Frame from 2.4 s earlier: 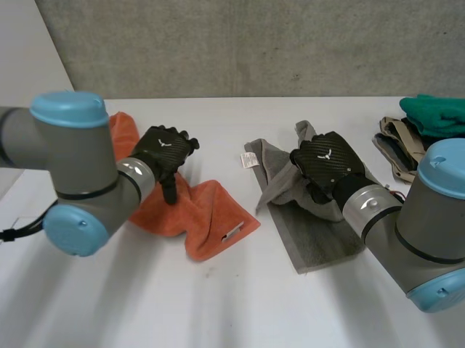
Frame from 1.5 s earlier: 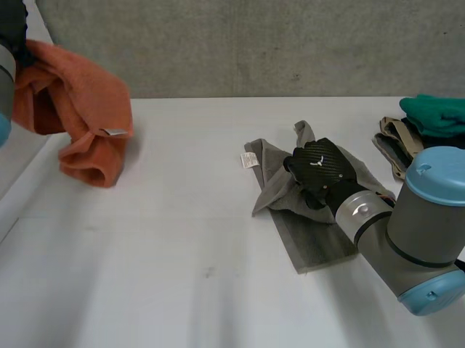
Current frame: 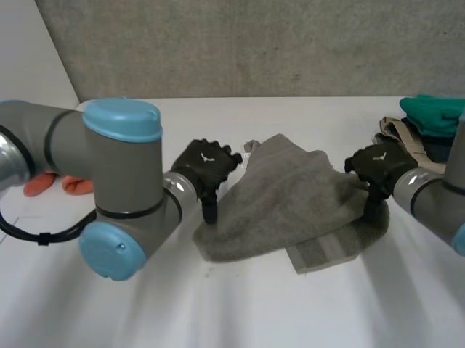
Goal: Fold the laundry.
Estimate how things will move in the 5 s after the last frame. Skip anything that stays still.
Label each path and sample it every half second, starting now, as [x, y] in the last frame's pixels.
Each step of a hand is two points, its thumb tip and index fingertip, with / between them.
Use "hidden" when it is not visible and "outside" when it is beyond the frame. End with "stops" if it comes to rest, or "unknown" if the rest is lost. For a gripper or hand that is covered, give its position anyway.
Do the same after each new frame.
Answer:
gray towel: [292, 205] [300, 180] [306, 182] [272, 206] [241, 214] [239, 213] [229, 207] [226, 193] [222, 171] [212, 145] [200, 162]
left robot hand: [211, 221]/[240, 159] [211, 226]/[243, 167] [237, 220]/[256, 179] [220, 207]/[230, 183] [187, 204]/[199, 161] [146, 214]/[162, 156] [153, 231]/[171, 182] [140, 185]/[152, 155] [145, 128]/[154, 108] [162, 64]/[172, 43] [141, 78]/[150, 62]
right robot hand: [369, 220]/[347, 170] [348, 130]/[331, 98] [326, 100]/[313, 76] [301, 128]/[290, 107] [292, 170]/[277, 112] [313, 240]/[297, 189] [311, 199]/[309, 177] [330, 152]/[333, 107] [332, 167]/[332, 106] [303, 227]/[307, 168] [312, 205]/[323, 170]

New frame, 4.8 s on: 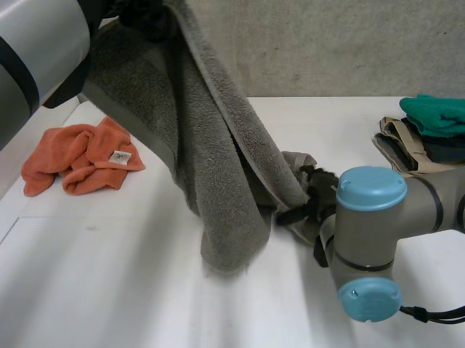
gray towel: [202, 136] [198, 201] [208, 203] [218, 204] [227, 203] [228, 186] [228, 169] [231, 172] [236, 203] [241, 105] [243, 94]
left robot hand: [160, 33]/[168, 16] [113, 145]/[124, 130] [119, 150]/[129, 135] [126, 154]/[135, 140] [129, 160]/[138, 146] [121, 173]/[130, 159] [113, 185]/[121, 172] [104, 196]/[114, 184] [94, 207]/[108, 193] outside [111, 144]/[116, 132]
right robot hand: [280, 220]/[302, 170] [361, 183]/[355, 170] [357, 181]/[348, 166] [352, 180]/[341, 161] [350, 180]/[336, 160] [354, 188]/[341, 169] [358, 197]/[346, 177] [368, 206]/[356, 188] [386, 216]/[372, 201] outside [381, 149]/[373, 133]

